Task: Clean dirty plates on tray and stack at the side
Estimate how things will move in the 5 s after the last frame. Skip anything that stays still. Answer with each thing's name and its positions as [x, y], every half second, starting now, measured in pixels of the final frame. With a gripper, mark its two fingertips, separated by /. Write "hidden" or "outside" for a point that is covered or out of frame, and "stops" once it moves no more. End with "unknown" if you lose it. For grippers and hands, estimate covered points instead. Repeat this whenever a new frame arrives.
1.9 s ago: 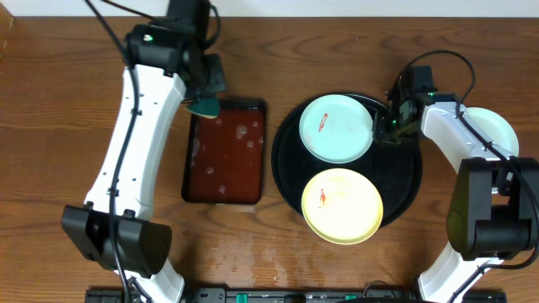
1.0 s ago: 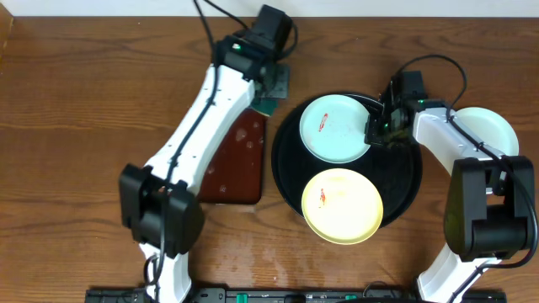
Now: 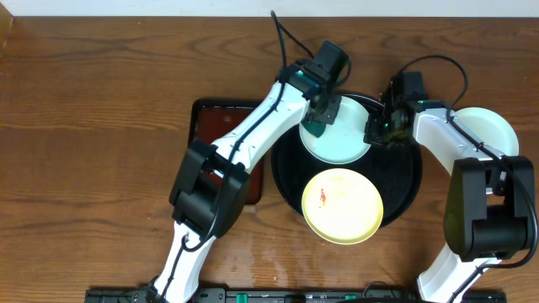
mint green plate with red stain: [336, 129] [336, 129] [336, 129] [336, 130] [336, 130] [337, 130] [338, 129] [342, 119] [346, 110] [340, 111] [321, 107]
green and yellow sponge: [318, 122] [322, 126] [322, 127] [323, 127] [327, 130] [337, 126] [299, 86] [251, 101] [202, 116] [186, 128] [181, 132]
robot's left gripper: [322, 107]/[324, 107] [325, 112]/[327, 113] [322, 113]/[325, 114] [325, 115]/[327, 115] [330, 119]/[332, 120] [350, 135]/[352, 135] [270, 69]/[273, 69] [200, 100]/[203, 100] [198, 101]/[201, 101] [188, 107]/[191, 107] [189, 111]/[192, 110]
robot's right gripper: [371, 137]/[371, 137] [371, 137]/[371, 137] [371, 138]/[371, 138] [371, 138]/[371, 138] [372, 139]/[372, 139] [372, 139]/[372, 139] [370, 140]/[374, 141] [370, 135]/[370, 135] [384, 111]/[384, 111] [384, 108]/[384, 108] [363, 96]/[363, 96]

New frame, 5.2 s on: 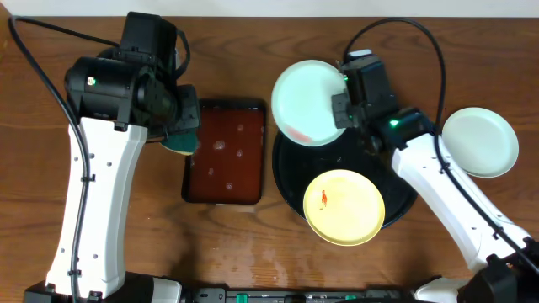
mint green plate with red stain: [311, 103] [260, 98] [224, 98] [247, 103] [323, 98] [429, 93] [496, 125] [480, 141] stops
green and yellow sponge: [180, 131] [161, 130] [151, 130] [146, 130] [147, 130] [148, 130] [150, 128] [152, 126] [166, 129] [177, 132] [179, 133]
robot's left gripper: [184, 109]/[187, 109] [158, 109]/[162, 109] [146, 110]/[149, 109] [141, 110]/[145, 109] [142, 111]/[145, 110] [144, 110]/[148, 109] [147, 108]/[150, 107] [149, 105]/[152, 104] [170, 102]/[173, 102] [181, 112]/[184, 112] [182, 113]/[185, 112]
robot's right gripper: [346, 93]/[346, 93] [291, 90]/[291, 90] [251, 84]/[251, 84] [262, 86]/[262, 86] [313, 80]/[313, 80] [472, 108]/[472, 108] outside [522, 159]/[529, 167] [461, 149]/[472, 159] [392, 183]/[406, 187] [381, 205]/[393, 207]

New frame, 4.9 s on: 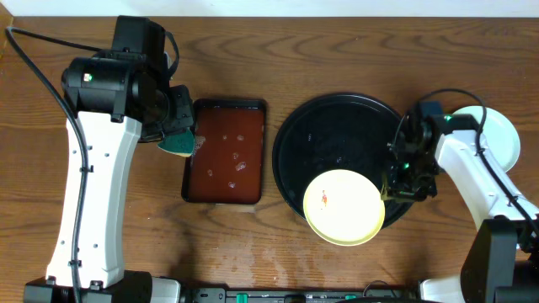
yellow plate: [344, 208] [341, 206] [339, 204] [338, 190] [350, 157] [352, 158] [352, 158] [350, 158] [349, 158] stops
green and yellow sponge: [179, 133] [179, 133] [179, 133] [179, 133] [179, 131] [179, 130] [186, 130] [187, 128] [188, 125] [223, 121] [260, 122]
robot's left gripper: [182, 113]/[185, 112] [182, 113]/[185, 112] [182, 113]/[185, 112] [182, 113]/[185, 112] [182, 111]/[185, 110] [182, 108]/[186, 108] [191, 109]/[194, 108] [191, 109]/[194, 108] [192, 102]/[195, 102] [238, 103]/[241, 103] [273, 105]/[276, 106]
robot's right gripper: [383, 198]/[395, 200] [376, 208]/[380, 209] [376, 212]/[378, 212] [373, 178]/[373, 178] [388, 159]/[388, 159] [383, 153]/[397, 155] [389, 152]/[397, 153] [387, 161]/[392, 161] [386, 161]/[386, 161] [384, 163]/[384, 163] [382, 152]/[390, 155]

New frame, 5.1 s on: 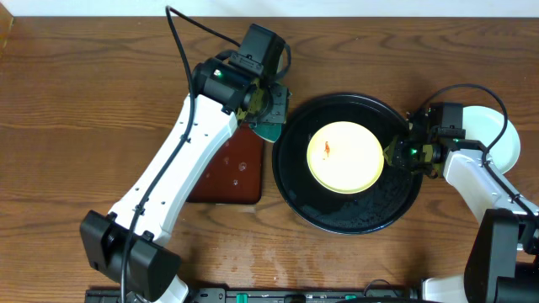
green and yellow sponge: [269, 122] [285, 128] [286, 128] [286, 128] [301, 132] [313, 140] [320, 147] [326, 153] [350, 158] [310, 153] [221, 140]
robot's left gripper: [276, 103]/[279, 104] [291, 110]/[294, 110] [292, 110]/[295, 110] [292, 110]/[295, 110] [306, 114]/[309, 115] [328, 134]/[330, 135] [326, 141]/[329, 141] [331, 144]/[333, 144] [352, 153]/[354, 153] [328, 97]/[330, 97] [212, 114]/[215, 114]
robot's right gripper: [385, 152]/[392, 154] [383, 153]/[390, 155] [379, 165]/[382, 166] [379, 162]/[381, 162] [380, 163]/[380, 163] stops

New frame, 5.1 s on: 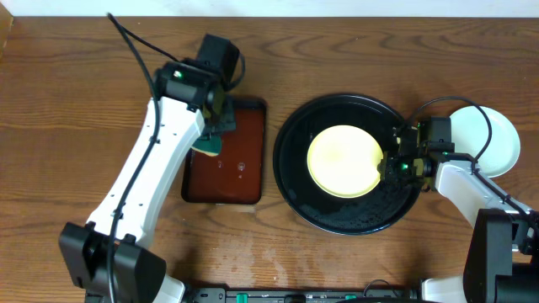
yellow plate: [345, 162] [345, 166] [346, 134] [335, 114] [325, 106] [323, 111] [347, 110] [416, 100] [487, 112] [481, 130] [480, 140]
green and yellow sponge: [209, 138] [211, 147] [212, 144] [206, 140] [202, 138] [202, 138] [205, 139] [211, 141] [217, 145] stops
robot's left gripper: [211, 118]/[214, 118] [212, 129]/[215, 128] [213, 125]/[216, 125] [206, 119]/[209, 119] [200, 118]/[202, 118] [200, 118]/[202, 118] [203, 119]/[206, 119] [214, 120]/[217, 120] [219, 127]/[222, 127] stops
robot's right gripper: [379, 167]/[382, 168] [381, 165]/[381, 165] [387, 125]/[387, 125] [373, 102]/[373, 102] [340, 94]/[340, 94] [342, 95]/[342, 95] [367, 105]/[367, 105] [467, 110]/[467, 110] [532, 139]/[532, 139] [516, 151]/[519, 154] [529, 128]/[536, 135]

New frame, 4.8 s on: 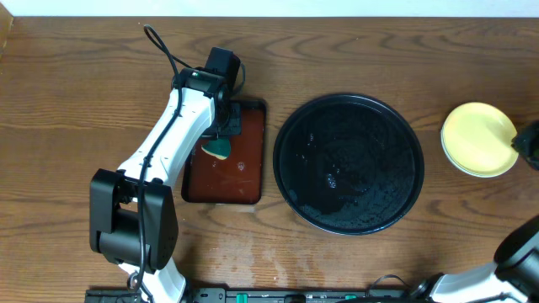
robot's left gripper: [220, 125]/[223, 125] [221, 128]/[223, 128] [219, 129]/[228, 128] [210, 128]/[239, 128] stops
robot's right gripper: [522, 139]/[531, 148] [483, 113]/[490, 118] [419, 106]/[429, 108] [401, 112]/[440, 121] [401, 112]/[440, 121] [404, 109]/[444, 118] [443, 87]/[502, 86] [429, 156]/[495, 147] [402, 166]/[454, 159] [400, 171]/[447, 172] [401, 171]/[449, 172]

